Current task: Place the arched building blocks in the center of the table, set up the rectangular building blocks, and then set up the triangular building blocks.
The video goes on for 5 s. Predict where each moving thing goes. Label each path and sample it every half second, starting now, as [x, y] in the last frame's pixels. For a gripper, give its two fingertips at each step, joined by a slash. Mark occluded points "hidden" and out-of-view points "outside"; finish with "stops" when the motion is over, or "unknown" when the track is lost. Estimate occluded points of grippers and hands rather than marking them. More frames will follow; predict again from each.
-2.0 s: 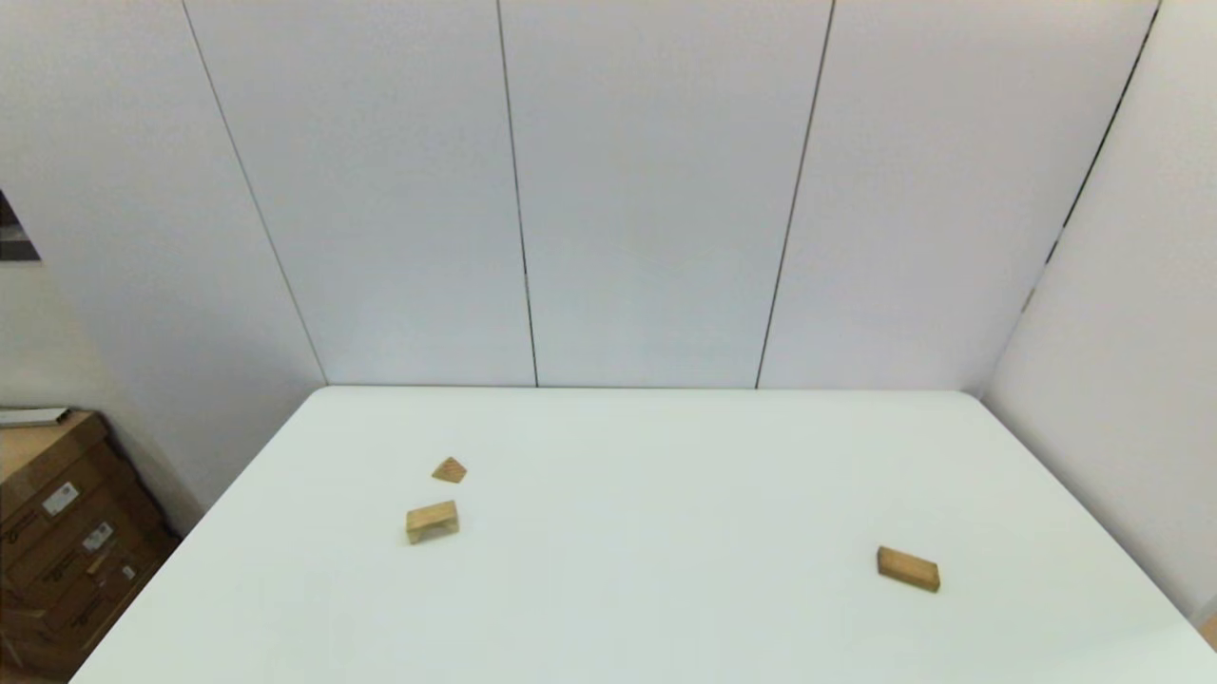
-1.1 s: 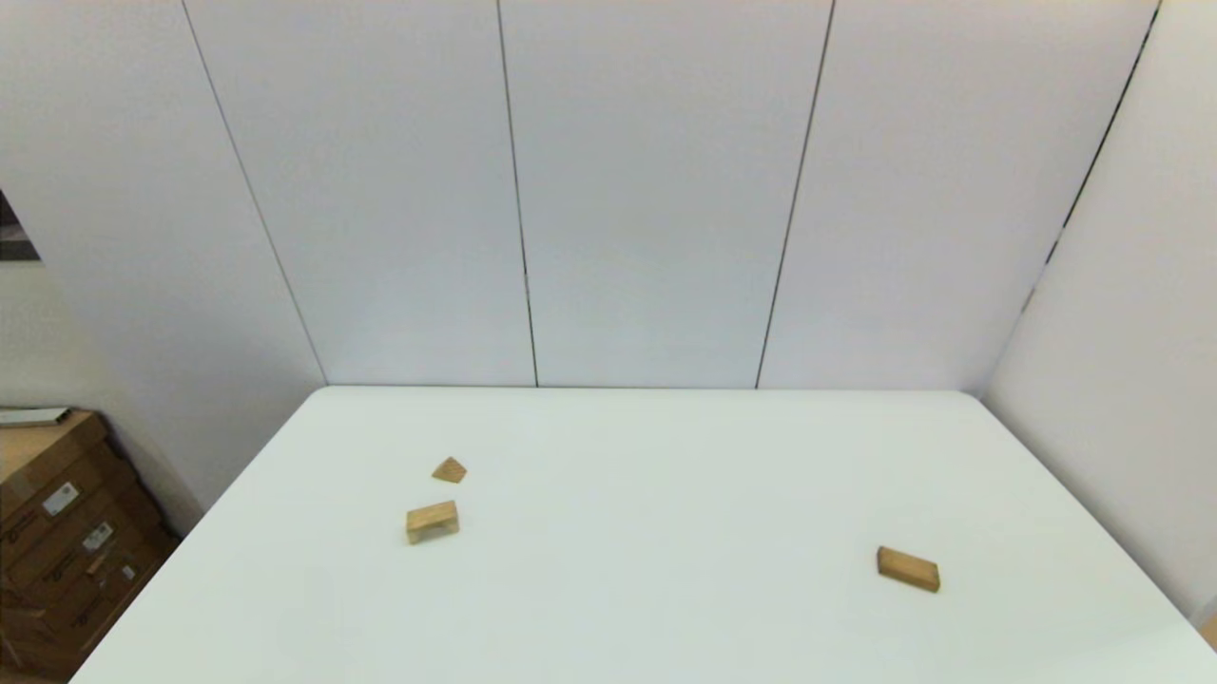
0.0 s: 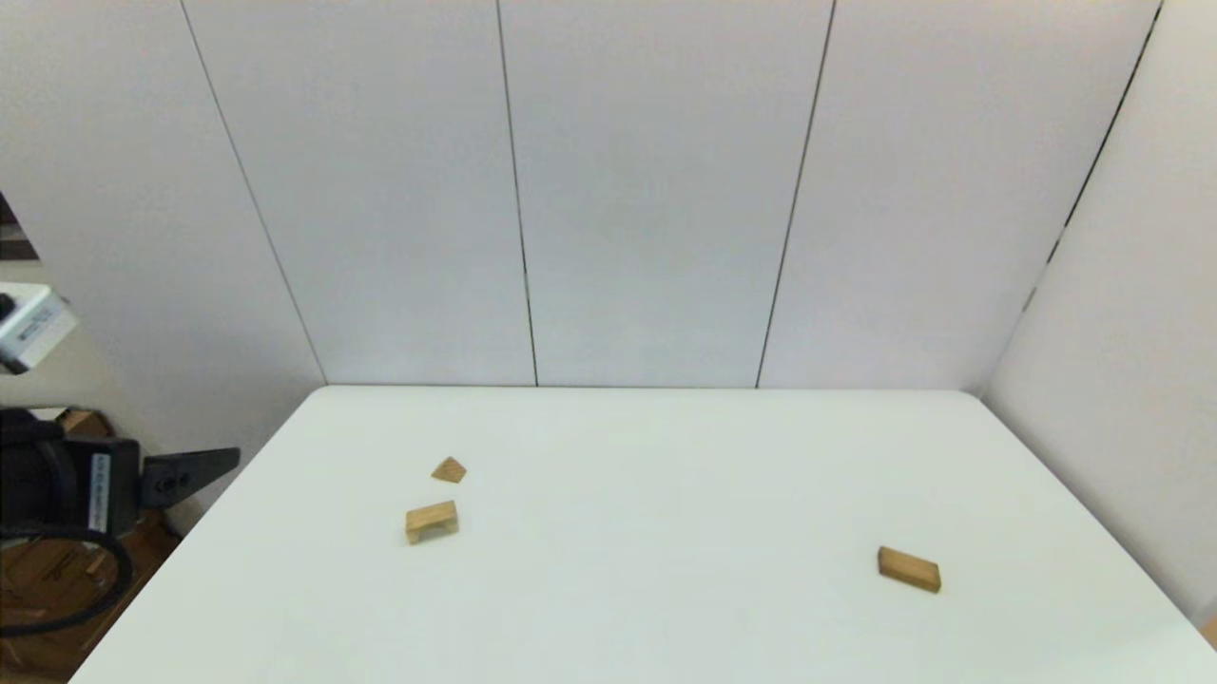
robot's left gripper: [98, 448]/[225, 453] [202, 439]/[302, 457] [253, 403]/[339, 438] [315, 407]/[379, 453] [362, 434]/[407, 487] [378, 476]/[416, 533] [400, 498]/[434, 556] [411, 501]/[443, 557] [425, 500]/[457, 553] [425, 499]/[457, 550] [425, 507]/[441, 531]

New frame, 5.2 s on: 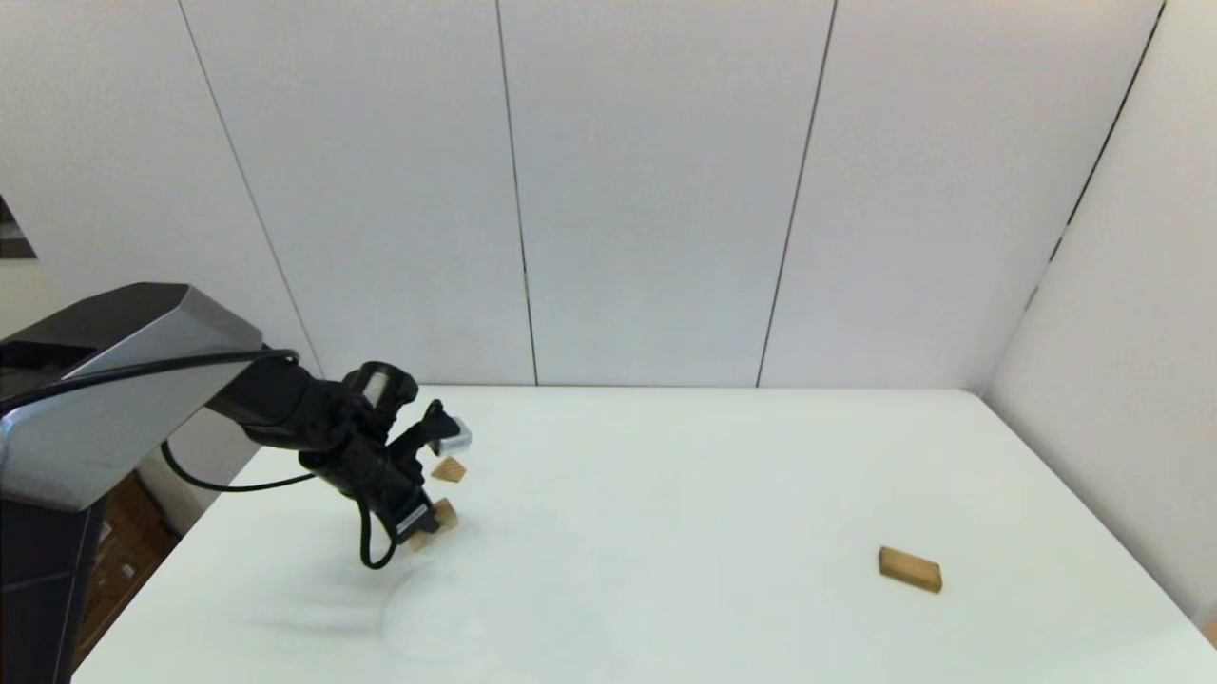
arched wooden block: [430, 524] [459, 517] [580, 492] [624, 503] [653, 518] [642, 540] [635, 553] [638, 562] [652, 573] [651, 578] [643, 579]
robot's left gripper: [424, 512]/[432, 524] [455, 501]/[463, 515] [581, 477]/[587, 492] [646, 498]/[653, 515] [653, 503]/[660, 520] [633, 524]/[639, 542] [631, 536]/[636, 555] [630, 547]/[635, 566] [651, 556]/[655, 575] [648, 564]/[651, 584] [638, 559]/[641, 579]

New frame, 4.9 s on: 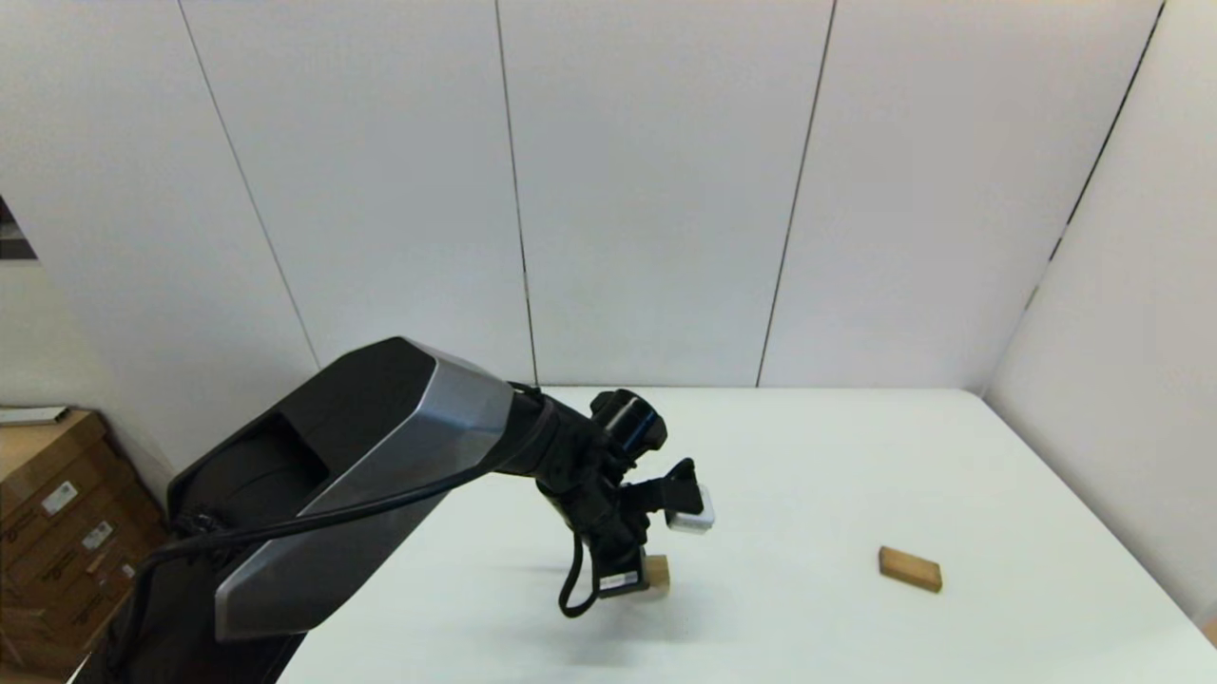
robot's left gripper: [640, 560]/[642, 579] [640, 557]/[642, 577] [642, 559]/[644, 579] [646, 562]/[648, 582] [645, 560]/[647, 591] [654, 516]/[662, 578] [600, 364]/[626, 435] [341, 188]/[411, 260] outside outside outside

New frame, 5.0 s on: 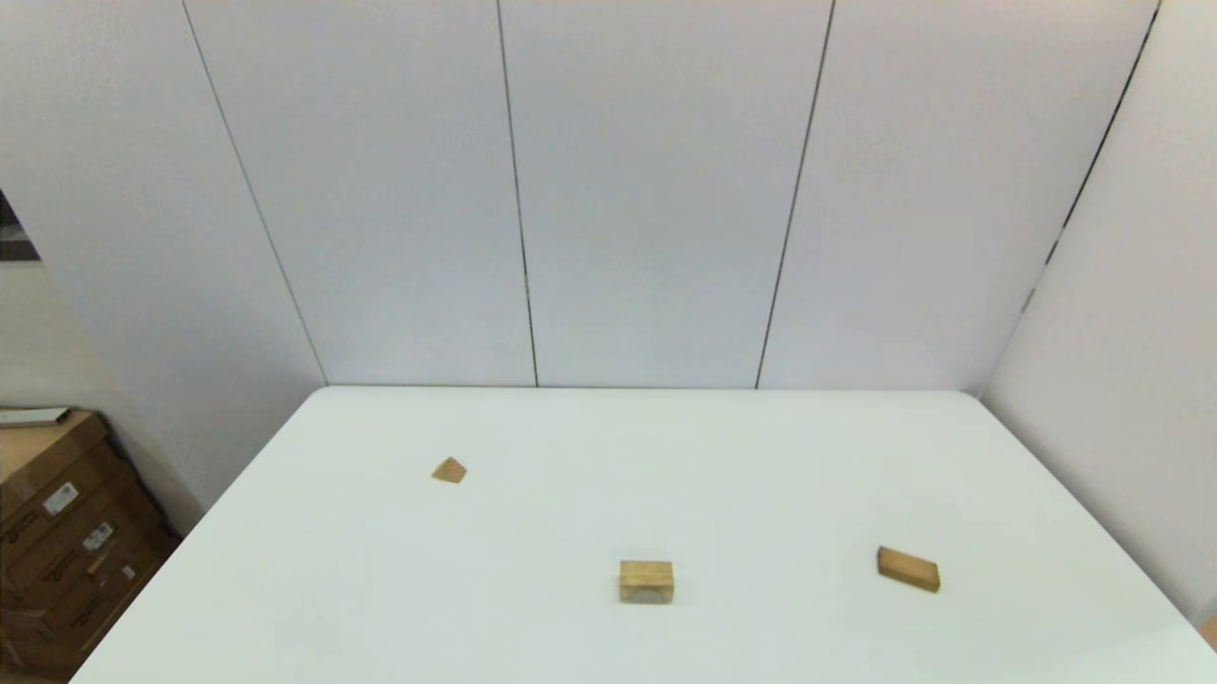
robot's right gripper: outside outside outside outside outside [1041, 487]/[1161, 490] [956, 482]/[1037, 452] [958, 532]/[1014, 490] [967, 572]/[1000, 507] [921, 593]/[945, 526] [900, 591]/[924, 527]

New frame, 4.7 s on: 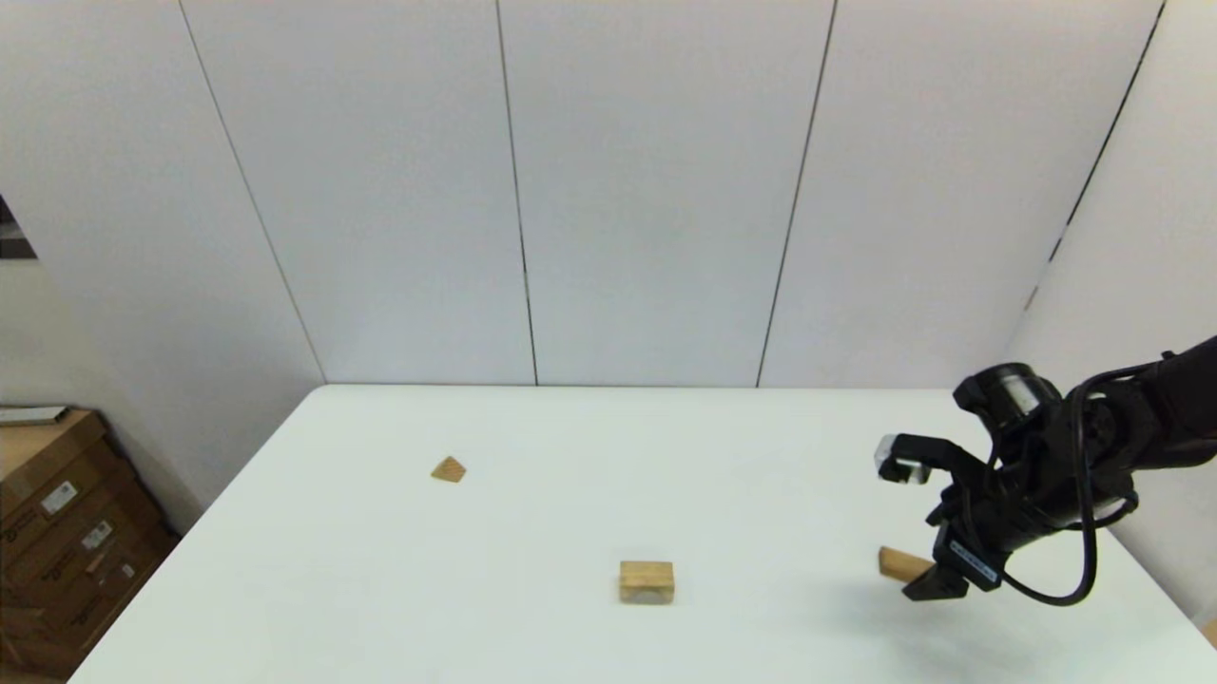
rectangular wooden block: [909, 568] [909, 568] [909, 568] [909, 568] [909, 570] [872, 566] [793, 553] [714, 540] [668, 542] [652, 559] [645, 568]
robot's right gripper: [907, 589]/[931, 523] [896, 592]/[920, 529] [894, 599]/[919, 539] [899, 599]/[925, 539] [911, 586]/[924, 557] [913, 578]/[919, 565] [837, 527]/[841, 511] [725, 522]/[727, 502] [667, 570]/[668, 550] [653, 572]/[655, 553] [655, 573]/[656, 555]

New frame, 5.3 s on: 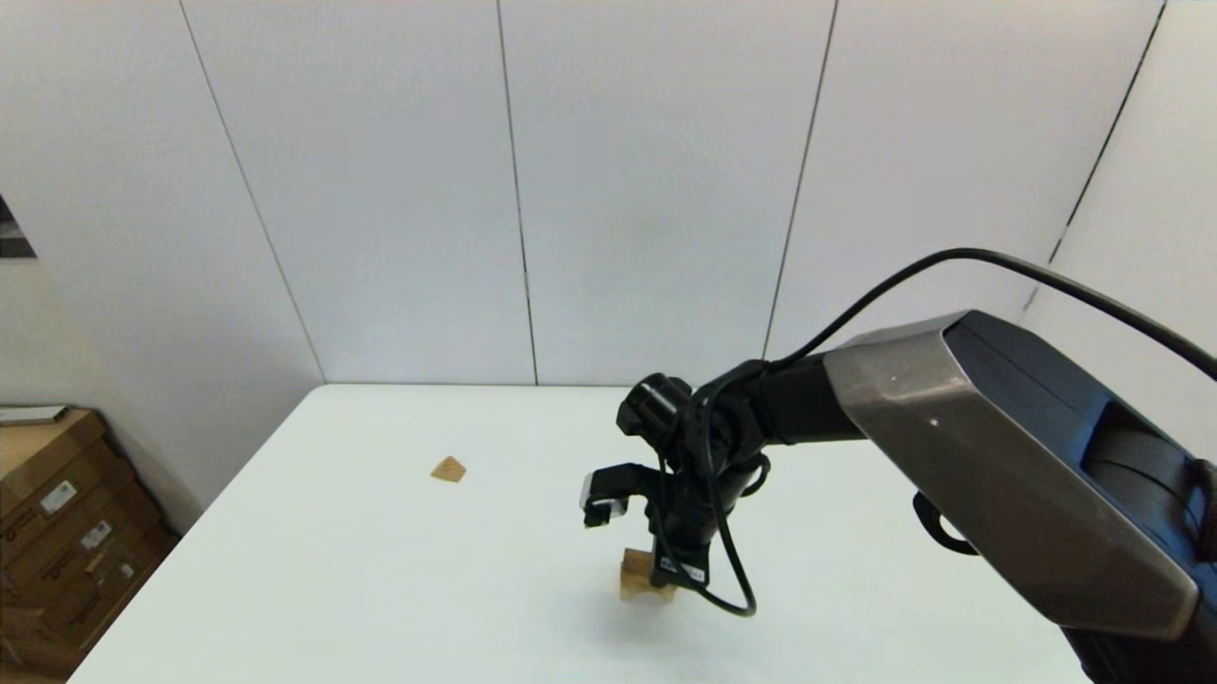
robot's right gripper: [658, 573]/[659, 555] [658, 577]/[660, 559] [656, 575]/[657, 557] [654, 573]/[656, 555] [653, 590]/[658, 541] [658, 549]/[671, 483] [789, 434]/[813, 351] [1177, 338]/outside outside stops

